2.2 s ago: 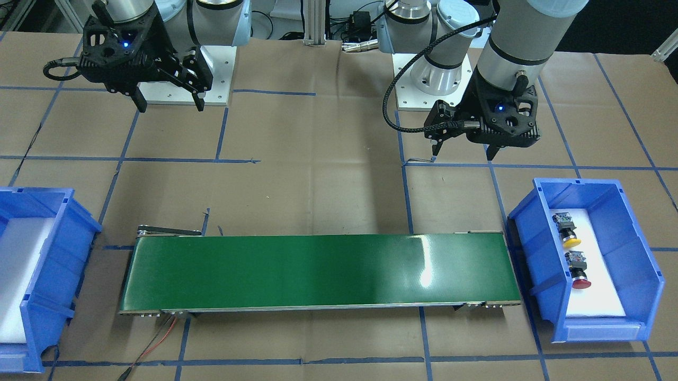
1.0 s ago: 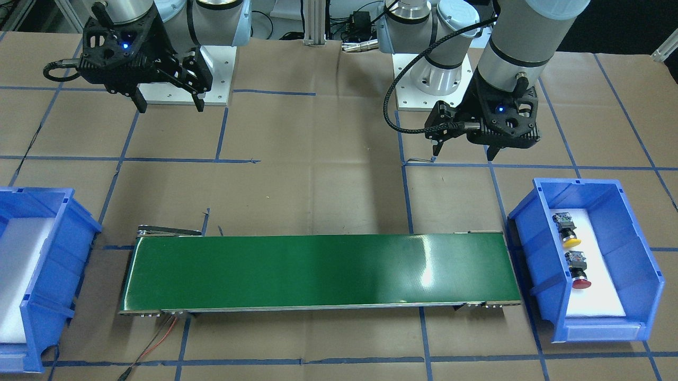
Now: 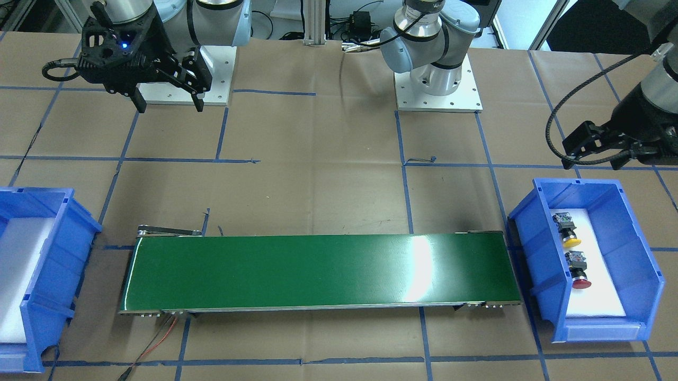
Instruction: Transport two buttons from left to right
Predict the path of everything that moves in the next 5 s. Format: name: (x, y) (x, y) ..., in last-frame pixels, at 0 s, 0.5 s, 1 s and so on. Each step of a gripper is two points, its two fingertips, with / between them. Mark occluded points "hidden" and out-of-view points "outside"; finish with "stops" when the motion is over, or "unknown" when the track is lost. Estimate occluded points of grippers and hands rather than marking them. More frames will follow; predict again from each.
yellow push button: (567, 229) (567, 229) (567, 229) (567, 229) (567, 229) (567, 229) (571, 228) (576, 227) (579, 226) (569, 221) (559, 217)
robot's left gripper: (611, 167)/(566, 167) (635, 185)/(593, 184) (614, 203)/(576, 202) (595, 213)/(560, 213) (583, 221)/(549, 221) (581, 226)/(546, 225) (575, 228)/(544, 227) (569, 230)/(554, 230) (588, 225)/(573, 225) (616, 200)/(599, 201) (589, 207)/(570, 208)

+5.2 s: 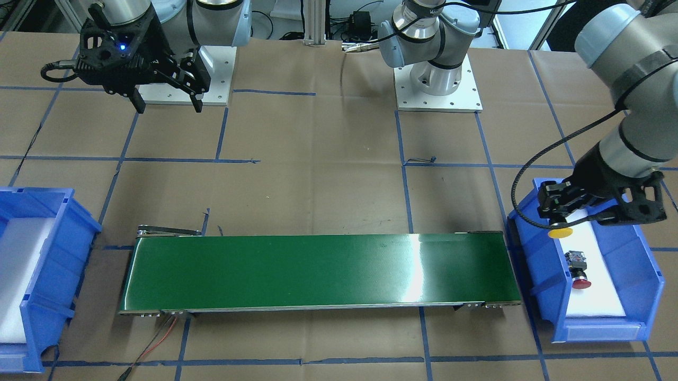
yellow push button: (555, 215) (500, 237) (471, 252) (462, 260) (453, 264) (443, 264) (433, 264) (423, 264) (414, 264) (405, 265) (395, 265)
robot's left gripper: (557, 213)/(539, 214) (493, 234)/(474, 236) (471, 253)/(454, 255) (471, 259)/(449, 262) (491, 250)/(451, 255) (508, 215)/(464, 220) (544, 212)/(498, 215) (610, 212)/(565, 213) (641, 214)/(599, 213) (628, 240)/(588, 239) (610, 251)/(573, 250)

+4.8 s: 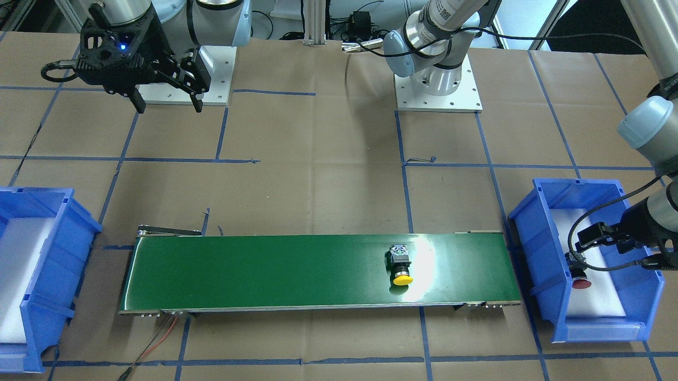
yellow push button: (399, 265) (389, 265) (379, 265) (369, 266) (359, 266) (349, 266) (338, 266) (327, 266) (316, 267) (305, 267) (294, 267)
red push button: (577, 269) (577, 269) (577, 269) (580, 269) (584, 270) (588, 271) (589, 256) (589, 237) (583, 223) (550, 235) (516, 246)
robot's left gripper: (617, 249)/(579, 248) (601, 254)/(564, 253) (594, 259)/(558, 258) (591, 265)/(556, 263) (589, 266)/(560, 264) (587, 267)/(571, 266) (609, 250)/(592, 249) (624, 212)/(604, 212) (583, 218)/(563, 218) (522, 223)/(503, 224) (505, 234)/(486, 235)
robot's right gripper: (198, 110)/(146, 111) (198, 110)/(146, 111) (198, 110)/(146, 111) (198, 110)/(146, 111) (198, 111)/(146, 111) (198, 111)/(146, 111) (199, 110)/(147, 111) (198, 111)/(146, 111) (195, 107)/(141, 109) (194, 114)/(139, 116) (188, 144)/(133, 145)

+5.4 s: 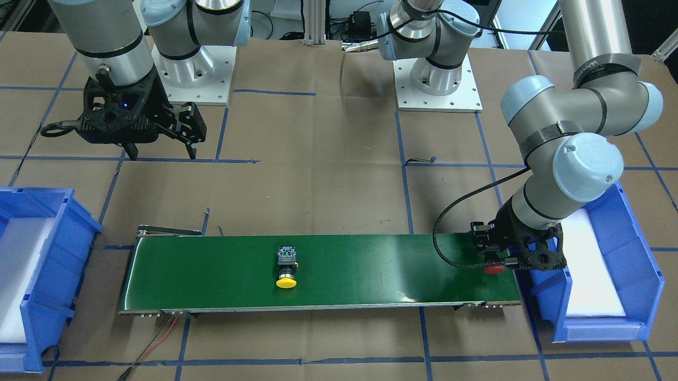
yellow push button: (286, 267) (275, 267) (264, 268) (252, 268) (240, 268) (228, 269) (218, 269) (208, 270) hidden hidden hidden
red push button: (492, 255) (485, 259) (479, 262) (469, 264) (457, 264) (446, 264) (436, 264) (425, 264) (415, 264) (404, 264) (394, 265)
robot's left gripper: (497, 247)/(479, 247) (491, 254)/(474, 253) (504, 255)/(472, 255) (521, 220)/(476, 220) (498, 159)/(453, 160) (487, 148)/(440, 148) (490, 153)/(442, 154) stops
robot's right gripper: (192, 156)/(139, 157) (196, 176)/(145, 177) (202, 215)/(151, 217) (211, 239)/(163, 240) (221, 257)/(173, 257) (237, 257)/(193, 256) (240, 268)/(199, 267) (221, 269)/(201, 269) (155, 255)/(133, 254) outside outside

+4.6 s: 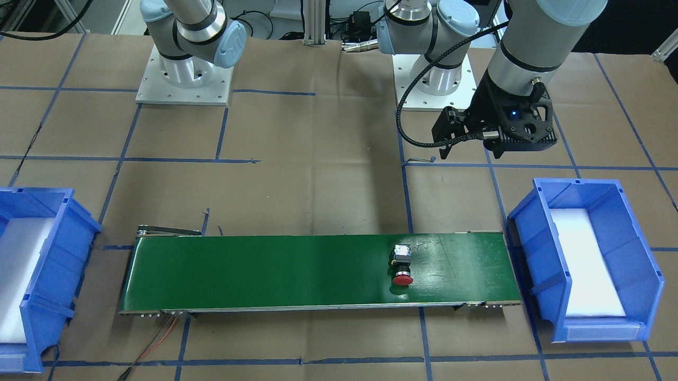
yellow push button: hidden hidden hidden (17, 243) (26, 244) (33, 244) stops
red push button: (402, 265) (391, 265) (381, 265) (371, 266) (360, 266) (349, 266) (338, 266) (328, 267) (317, 267) (307, 267) (296, 267)
robot's right gripper: outside outside (13, 244)/outside (39, 242)/(20, 245) (44, 241)/(25, 244) (48, 238)/(7, 245) (4, 236)/outside outside (62, 196)/outside (158, 184)/(96, 185) (188, 171)/(130, 174)

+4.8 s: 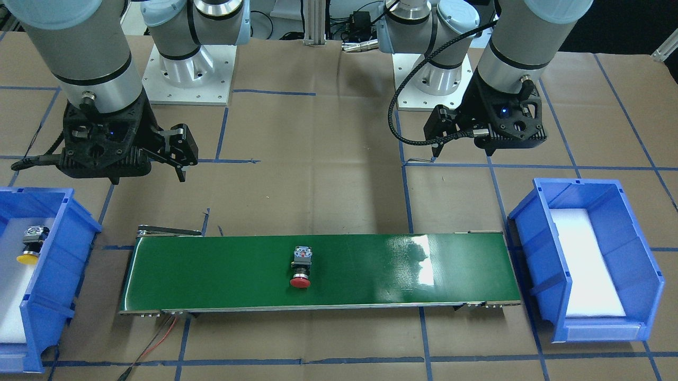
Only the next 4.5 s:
red push button: (301, 267) (291, 267) (280, 267) (269, 267) (258, 268) (247, 269) (236, 269) (225, 270) (208, 273) (188, 276)
robot's right gripper: (181, 177)/(120, 179) (195, 172)/(140, 174) (201, 183)/(149, 184) (204, 199)/(154, 199) (219, 223)/(172, 223) (235, 246)/(190, 245) (247, 257)/(203, 256) (248, 261)/(207, 260) (236, 262)/(211, 261) (204, 267)/(183, 266)

